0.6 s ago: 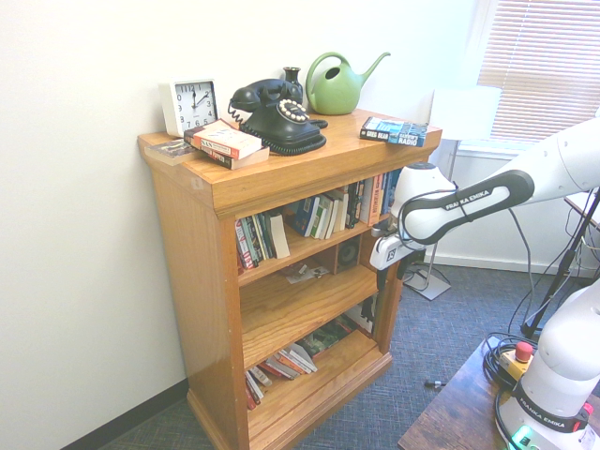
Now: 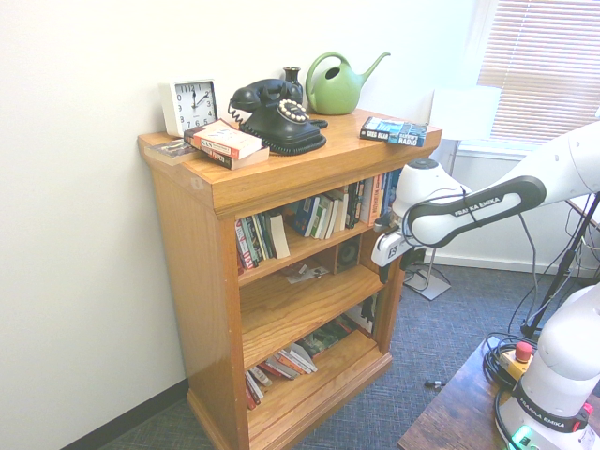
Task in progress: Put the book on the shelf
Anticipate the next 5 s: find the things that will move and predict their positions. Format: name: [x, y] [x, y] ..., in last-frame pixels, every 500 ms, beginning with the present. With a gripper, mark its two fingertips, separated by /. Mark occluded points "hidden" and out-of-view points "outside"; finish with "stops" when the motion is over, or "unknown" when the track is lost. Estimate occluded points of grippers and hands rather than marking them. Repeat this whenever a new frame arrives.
blue paperback book: [394, 131] [394, 131] [394, 131] [394, 131] [394, 131] [394, 131] [394, 132] [399, 132] [405, 137] [406, 166] [394, 200]
robot gripper: [383, 283]/[402, 270] [402, 221]/[410, 224] [421, 159]/[418, 179] [426, 132]/[419, 159] [418, 127]/[412, 154] [411, 122]/[406, 149] [409, 126]/[406, 143] [413, 130]/[410, 140] [418, 138]/[414, 148] [418, 168]/[412, 176] [405, 202]/[398, 208]

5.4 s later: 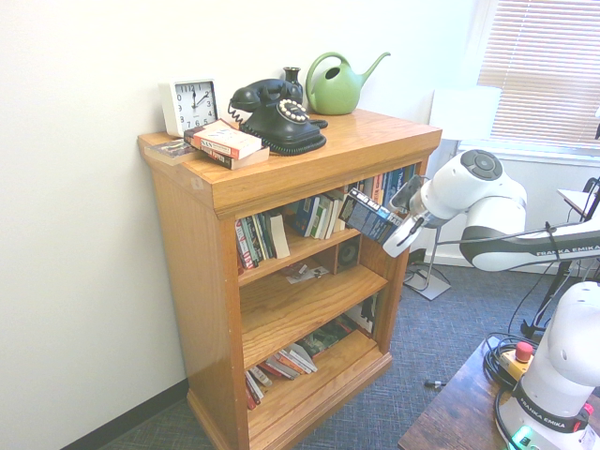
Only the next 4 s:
blue paperback book: [371, 217] [355, 227] [338, 231] [328, 229] [317, 228] [307, 226] [304, 227] [303, 230] [301, 233]
robot gripper: [382, 219]/[376, 226] [367, 228]/[360, 234] [349, 232]/[342, 238] [337, 228]/[330, 235] [325, 225]/[317, 231] [313, 224]/[306, 229] [310, 225]/[302, 231] [313, 223]/[298, 235] [315, 220]/[292, 239]

